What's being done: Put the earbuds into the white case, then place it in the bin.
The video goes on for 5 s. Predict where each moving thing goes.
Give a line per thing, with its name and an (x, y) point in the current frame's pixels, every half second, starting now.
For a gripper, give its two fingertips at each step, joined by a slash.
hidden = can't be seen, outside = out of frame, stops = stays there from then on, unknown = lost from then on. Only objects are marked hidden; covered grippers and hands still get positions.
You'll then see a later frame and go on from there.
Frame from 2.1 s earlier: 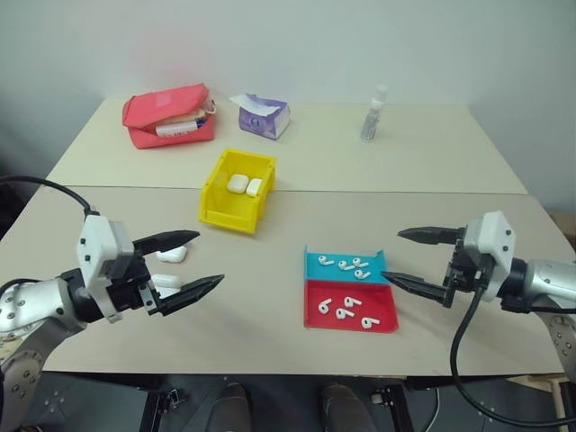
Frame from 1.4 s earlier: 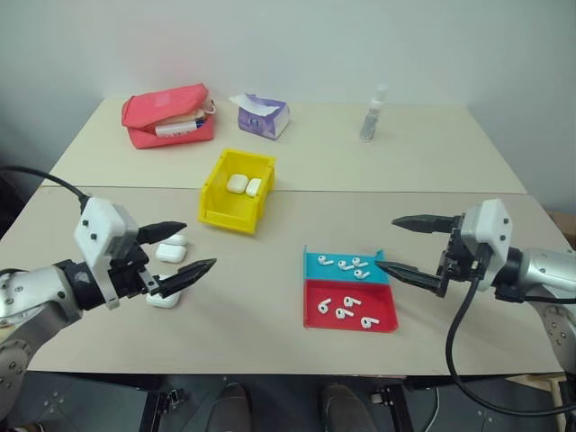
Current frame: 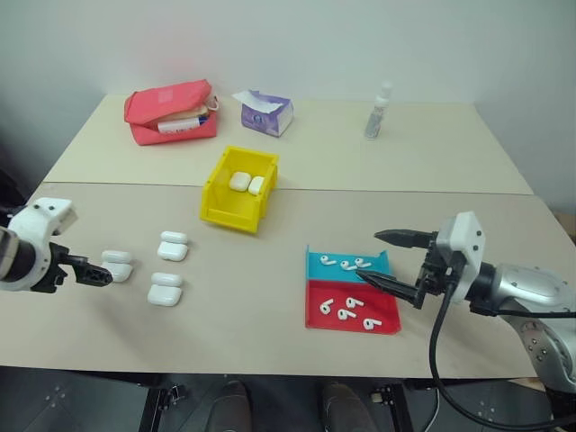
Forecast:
white earbud charging case: (116, 266) (116, 266) (117, 266) (119, 264) (129, 232) (154, 152) (235, 186) (263, 222) (263, 232) stops
left gripper: (101, 270)/(112, 279) (116, 263)/(129, 276) (122, 260)/(134, 273) (124, 259)/(137, 271) (131, 229)/(148, 240) (147, 154)/(178, 162) (229, 179)/(257, 210) (259, 209)/(282, 252) (259, 218)/(282, 261) (258, 224)/(282, 268) (256, 222)/(282, 266)
right gripper: (373, 235)/(355, 271) (379, 230)/(359, 266) (381, 230)/(360, 265) (381, 231)/(360, 267) (382, 230)/(361, 266) (383, 224)/(362, 261) (375, 267)/(364, 301) (371, 296)/(366, 324) (370, 305)/(368, 326) (370, 312)/(369, 329) (368, 318)/(367, 329)

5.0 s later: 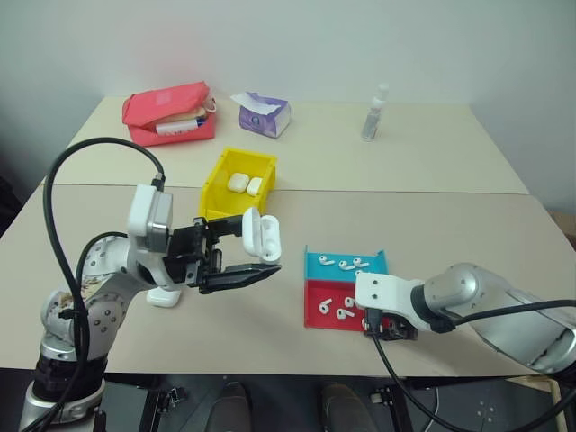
white earbud charging case: (261, 236) (259, 234) (267, 220) (287, 201) (292, 202) (295, 202) (297, 203) (298, 201) (294, 202) (283, 199) (282, 202)
white earbud: (371, 323) (371, 322) (367, 265) (346, 172) (319, 158) (302, 179) (304, 185) (305, 191) (301, 191) (290, 189) (288, 192)
left gripper: (256, 222)/(282, 266) (254, 222)/(280, 265) (262, 208)/(289, 250) (282, 192)/(307, 233) (288, 193)/(311, 233) (290, 193)/(312, 232) (292, 194)/(313, 234) (292, 192)/(315, 231) (289, 193)/(312, 231) (277, 191)/(302, 229) (276, 195)/(301, 232)
right gripper: (368, 318)/(367, 329) (369, 319)/(368, 326) (366, 262)/(363, 269) (345, 168)/(337, 176) (318, 152)/(310, 162) (300, 172)/(292, 184) (314, 169)/(302, 192) (335, 161)/(315, 201) (353, 220)/(354, 257) (353, 248)/(351, 264) (350, 256)/(349, 268)

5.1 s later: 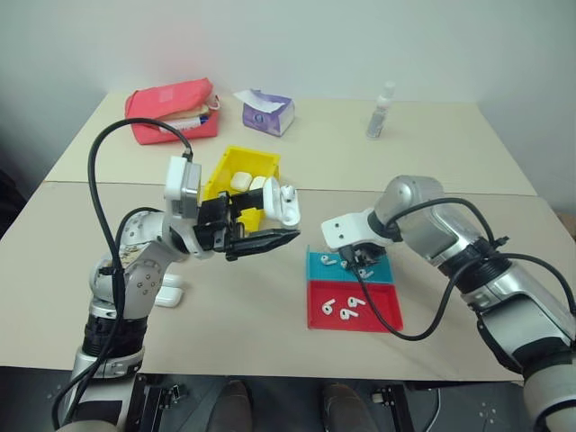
white earbud charging case: (282, 203) (282, 203) (282, 204) (283, 204) (283, 204) (283, 203) (285, 199) (290, 194) (296, 189) (299, 185) (305, 200)
white earbud: (288, 193) (288, 193) (289, 194) (289, 194) (289, 194) (289, 193) (292, 188) (297, 184) (302, 180) stops
white earbud: (347, 266) (347, 266) (348, 267) (348, 268) (349, 268) (349, 253) (358, 186) (341, 189) (323, 191) (308, 194) (313, 208)
left gripper: (276, 195)/(301, 232) (277, 196)/(301, 233) (277, 197)/(301, 233) (277, 197)/(301, 234) (277, 197)/(301, 234) (278, 196)/(302, 233) (280, 191)/(305, 228) (285, 188)/(309, 223) (291, 184)/(313, 219) (295, 183)/(316, 216) (301, 193)/(322, 225)
right gripper: (349, 257)/(348, 269) (349, 260)/(348, 271) (350, 262)/(348, 271) (350, 264)/(348, 272) (351, 265)/(349, 271) (350, 249)/(348, 255) (358, 177)/(353, 185) (341, 178)/(336, 194) (323, 179)/(319, 202) (310, 182)/(306, 209) (306, 192)/(303, 206)

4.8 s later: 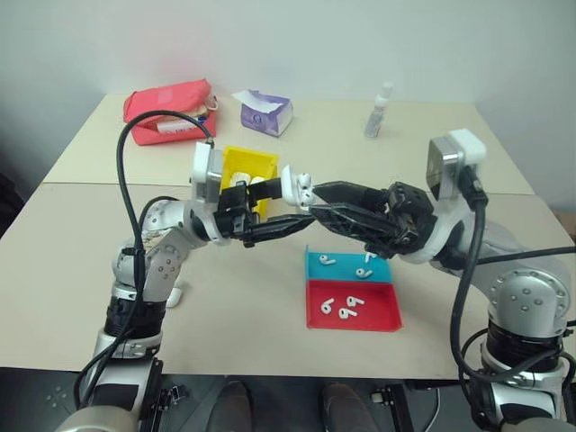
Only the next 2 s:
white earbud charging case: (298, 188) (316, 217) (314, 212) (276, 168) (241, 163)
white earbud: (306, 197) (324, 223) hidden hidden hidden
left gripper: (293, 185)/(316, 217) (312, 205)/(330, 238) (310, 204)/(325, 233) (267, 165)/(293, 181) (233, 166)/(258, 167)
right gripper: (311, 189)/(309, 209) (298, 197)/(294, 203) (311, 206)/(308, 211) (322, 196)/(320, 200) (318, 211)/(316, 214)

